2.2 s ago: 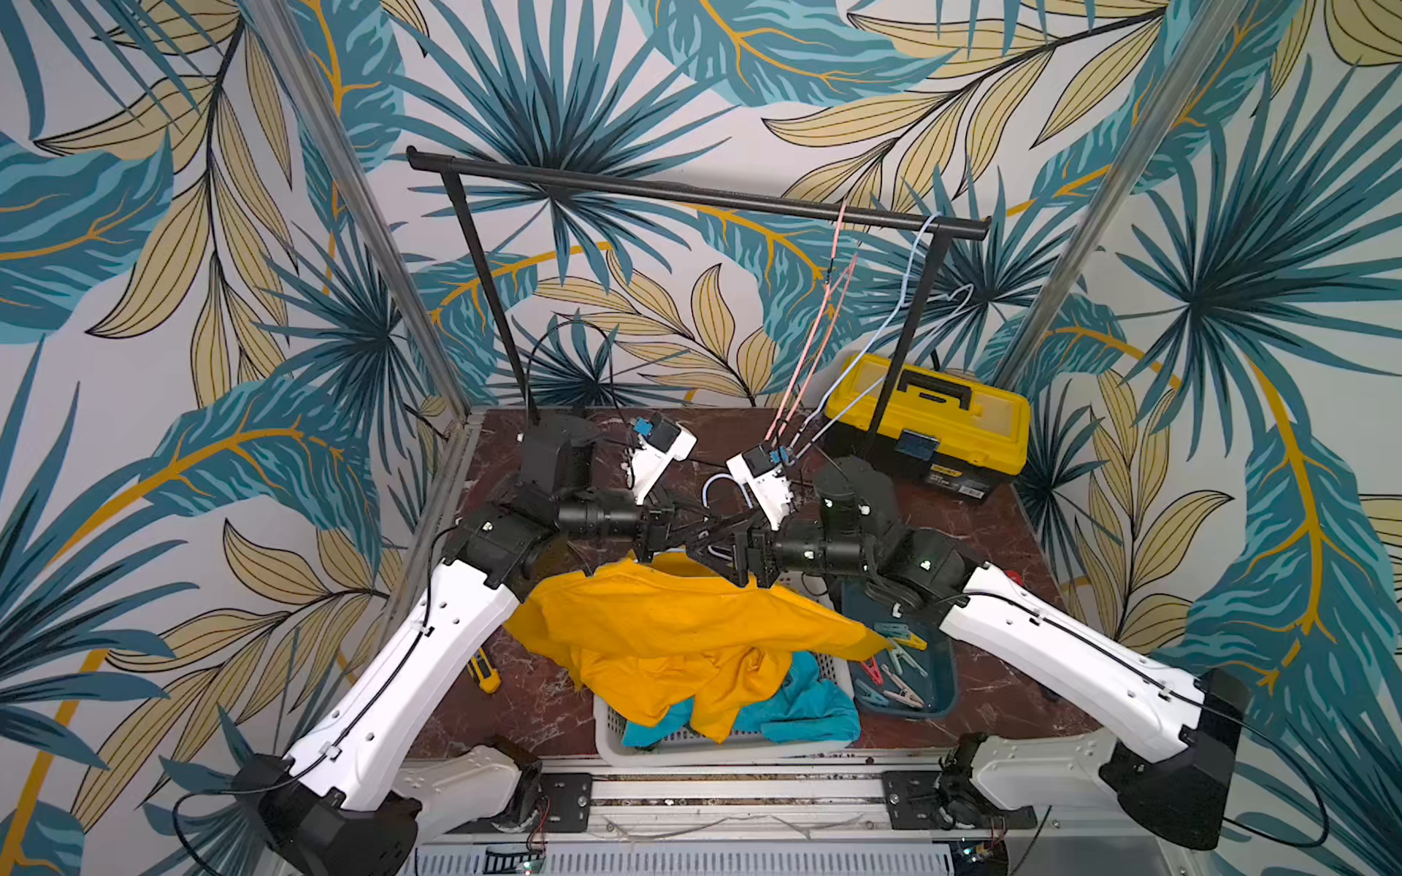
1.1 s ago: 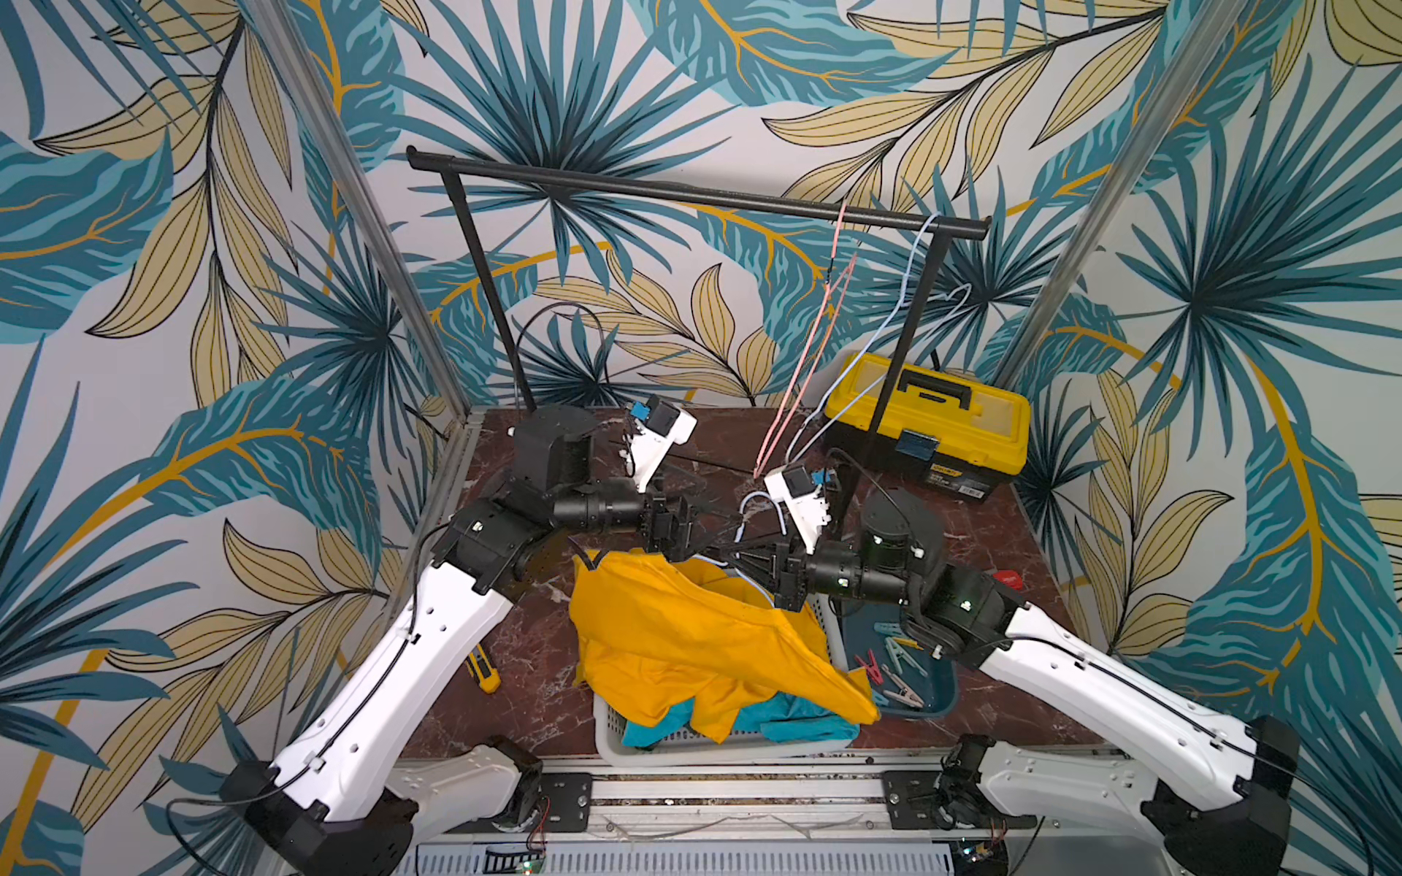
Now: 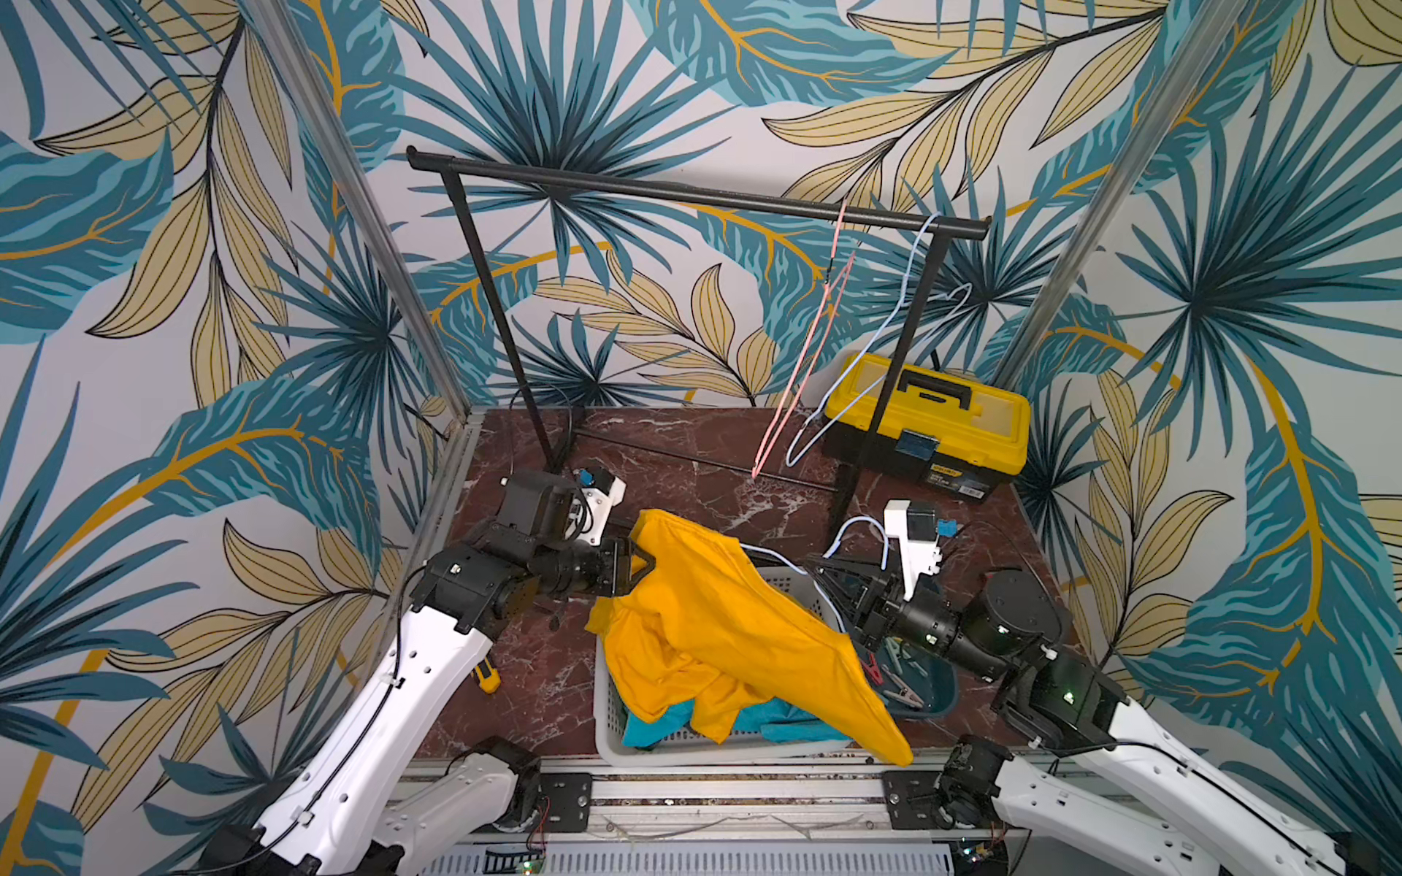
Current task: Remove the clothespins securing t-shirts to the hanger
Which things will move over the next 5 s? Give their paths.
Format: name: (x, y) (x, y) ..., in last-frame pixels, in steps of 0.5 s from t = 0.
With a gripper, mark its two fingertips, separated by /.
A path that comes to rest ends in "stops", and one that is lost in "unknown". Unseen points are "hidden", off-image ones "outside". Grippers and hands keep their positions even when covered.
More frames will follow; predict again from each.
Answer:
yellow t-shirt: (732, 631) (732, 632) (733, 625) (738, 616) (732, 604) (730, 591) (736, 590) (728, 602) (720, 620) (722, 633) (725, 646)
light blue wire hanger: (789, 604) (785, 607) (793, 610) (810, 612) (799, 590) (793, 562) (805, 552) (780, 516) (768, 479) (828, 487) (887, 495)
left gripper: (653, 554)/(648, 572) (648, 546)/(646, 557) (635, 524)/(634, 535) (625, 502)/(625, 512) (619, 500)/(619, 509) (614, 499)/(614, 510) (612, 502)/(612, 512) (613, 506)/(613, 517) (625, 519)/(625, 530) (656, 537)/(654, 546) (686, 554)/(683, 563)
right gripper: (808, 565)/(806, 574) (802, 569)/(800, 578) (818, 579)/(816, 587) (850, 587)/(846, 596) (834, 561)/(829, 569) (823, 527)/(818, 536) (847, 522)/(843, 531) (819, 491)/(814, 498) (807, 454)/(800, 460) (873, 460)/(865, 465) (940, 466)/(931, 471)

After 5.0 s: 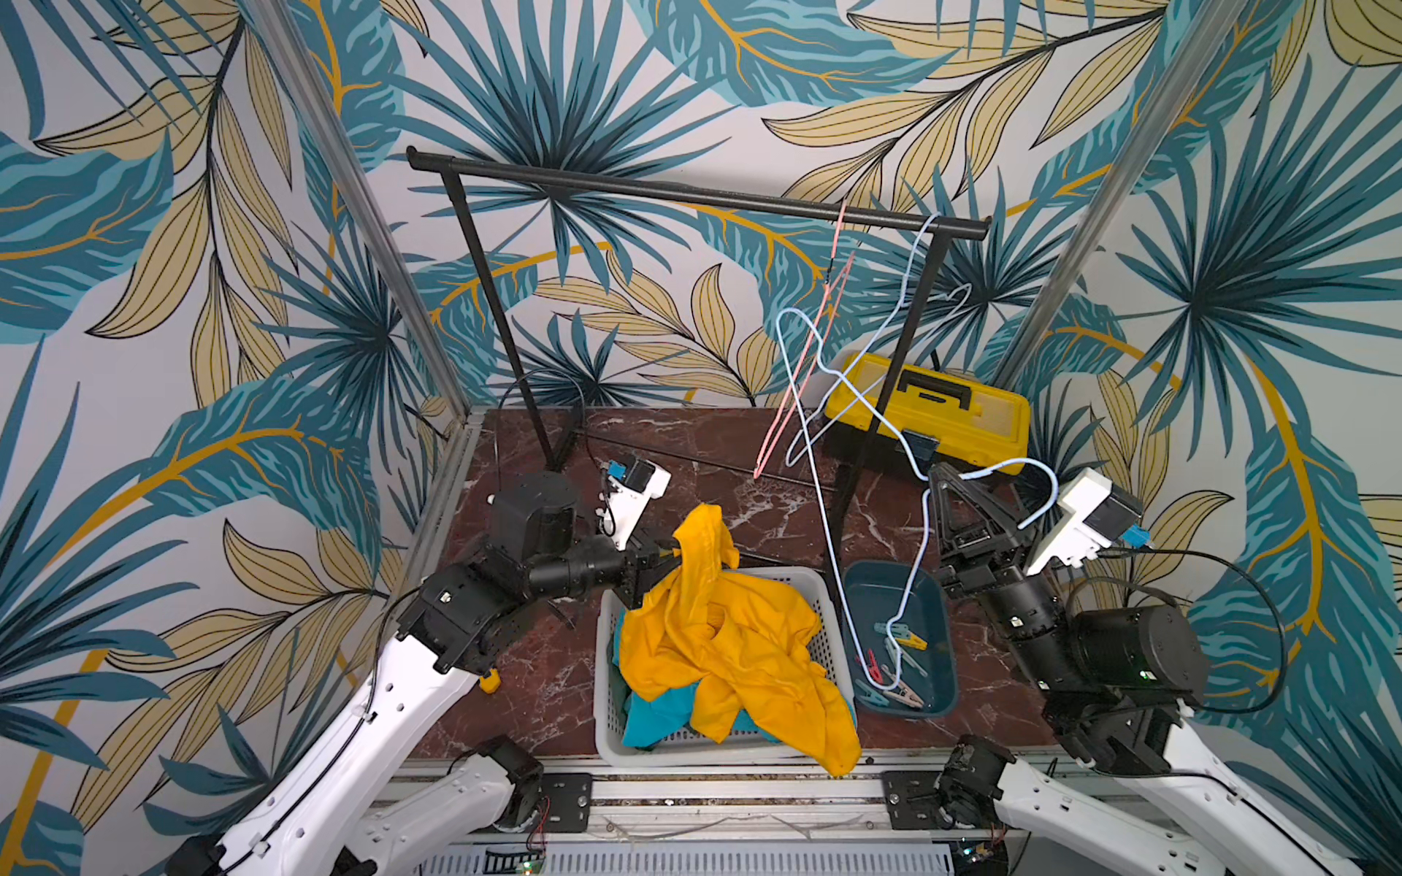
light blue wire hanger: (887, 495) (902, 520) (916, 545) (927, 562) (941, 574) (947, 594) (926, 613) (902, 630) (870, 638) stops
left gripper: (686, 554)/(683, 563) (717, 597)/(713, 605) (748, 640)/(742, 647) (768, 665)/(761, 671) (773, 646)/(765, 655) (771, 603)/(760, 619) (749, 560)/(738, 584) (730, 529)/(718, 559) (721, 541)/(705, 569) stops
right gripper: (940, 466)/(931, 471) (955, 491)/(946, 495) (970, 515)/(961, 520) (981, 532)/(972, 536) (994, 543)/(985, 548) (999, 563)/(991, 570) (972, 579)/(965, 587) (940, 592)/(934, 600) (890, 595)/(885, 604) (868, 600)/(864, 608) (881, 598)/(876, 607)

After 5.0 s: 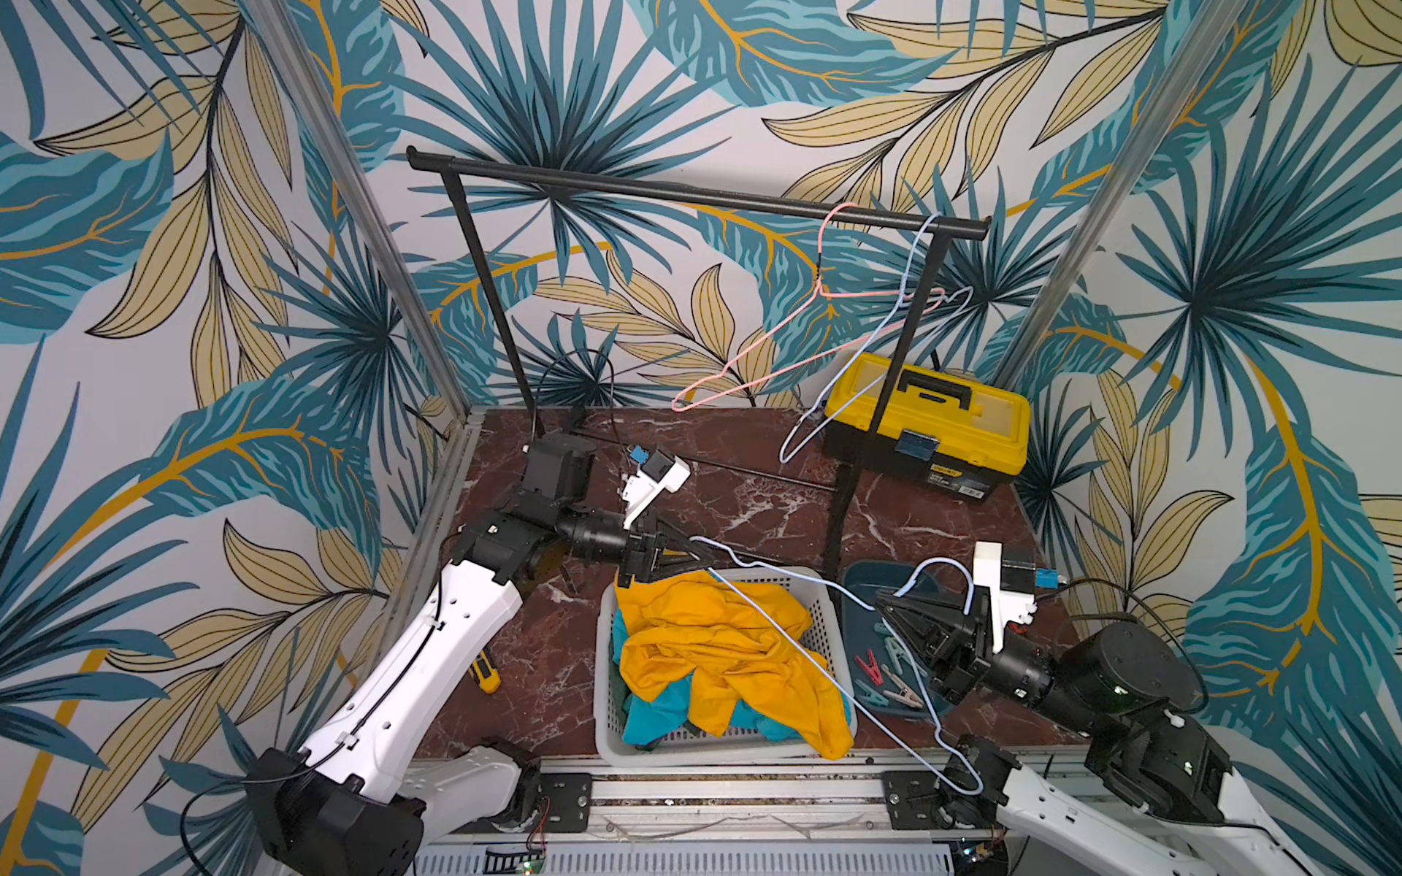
light blue wire hanger: (861, 642) (834, 599) (806, 556) (748, 513) (683, 466) (637, 423) (655, 410) (668, 348) (682, 322) (697, 322) (708, 332)
left gripper: (712, 541)/(699, 567) (704, 542)/(697, 560) (697, 543)/(694, 552) (664, 522)/(662, 531) (627, 491)/(627, 499) (576, 482)/(583, 488) (563, 499)/(572, 506) (563, 438)/(572, 445) (594, 403)/(602, 410) (620, 396)/(629, 403) (621, 446)/(639, 459)
right gripper: (881, 598)/(876, 607) (897, 581)/(877, 613) (914, 565)/(878, 620) (932, 562)/(891, 612) (940, 561)/(898, 609) (920, 561)/(870, 585) (911, 556)/(861, 585) stops

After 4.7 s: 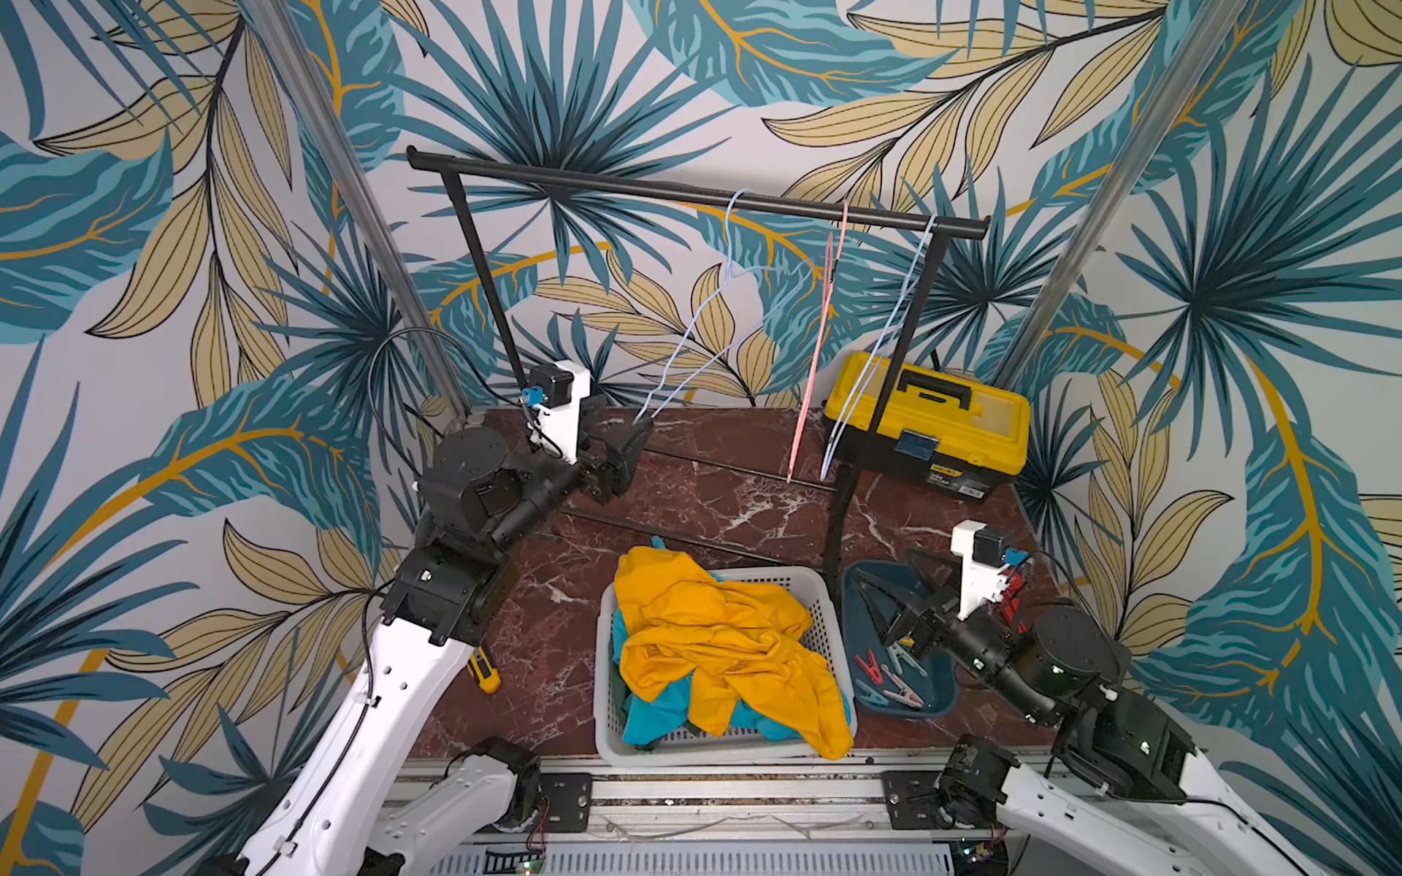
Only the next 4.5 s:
light blue wire hanger: (708, 331) (708, 332) (713, 334) (715, 336) (719, 337) (720, 340) (729, 342) (744, 341) (757, 337) (765, 335)
left gripper: (631, 414)/(651, 429) (616, 463)/(634, 474) (581, 502)/(600, 510) (543, 515)/(569, 520) stops
right gripper: (907, 550)/(856, 576) (904, 554)/(856, 577) (910, 559)/(867, 576) (924, 565)/(890, 566) (933, 554)/(906, 554) (943, 533)/(917, 534) (923, 526)/(896, 530) stops

